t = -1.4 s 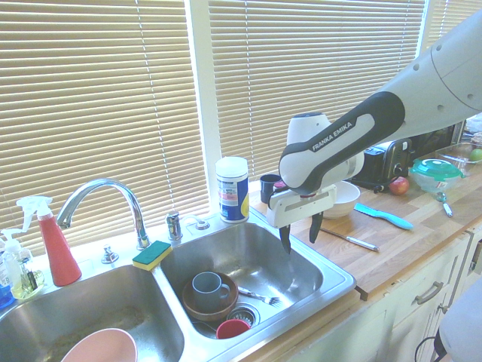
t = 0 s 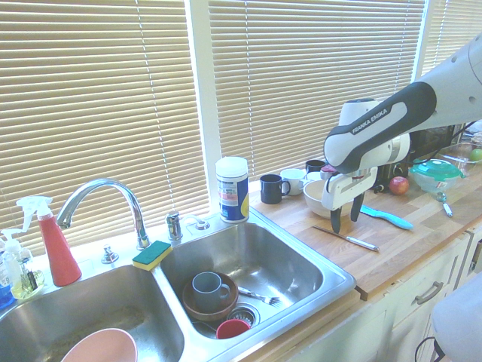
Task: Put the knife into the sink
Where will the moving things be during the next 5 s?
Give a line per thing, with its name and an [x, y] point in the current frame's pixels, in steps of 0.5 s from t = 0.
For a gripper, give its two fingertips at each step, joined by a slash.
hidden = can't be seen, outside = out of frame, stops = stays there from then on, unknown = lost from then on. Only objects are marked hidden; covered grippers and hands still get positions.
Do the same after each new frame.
silver metal knife: [347, 238] [347, 238] [347, 238] [347, 238] [347, 238] [347, 238] [347, 238] [345, 238] [329, 232] [313, 225] [281, 230]
robot gripper: [337, 233]/[353, 222] [344, 240]/[359, 228] [350, 245]/[366, 233] [355, 250]/[370, 237] [357, 253]/[372, 241] [358, 252]/[370, 242] [361, 249]/[366, 244] [357, 248]/[362, 244] [340, 242]/[345, 238] [323, 236]/[329, 233] [289, 242]/[295, 239]

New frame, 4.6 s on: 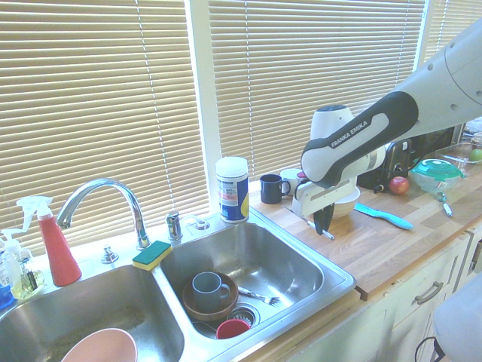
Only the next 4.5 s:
silver metal knife: [310, 224] [273, 231] [256, 241] [256, 255] [258, 269] [259, 282] [258, 290] [257, 294] stops
robot gripper: [319, 235]/[325, 232] [281, 244]/[287, 241] [263, 255]/[270, 252] [264, 270]/[270, 266] [265, 283]/[271, 280] [266, 296]/[272, 293] [266, 304]/[271, 301] [265, 308]/[270, 305] stops

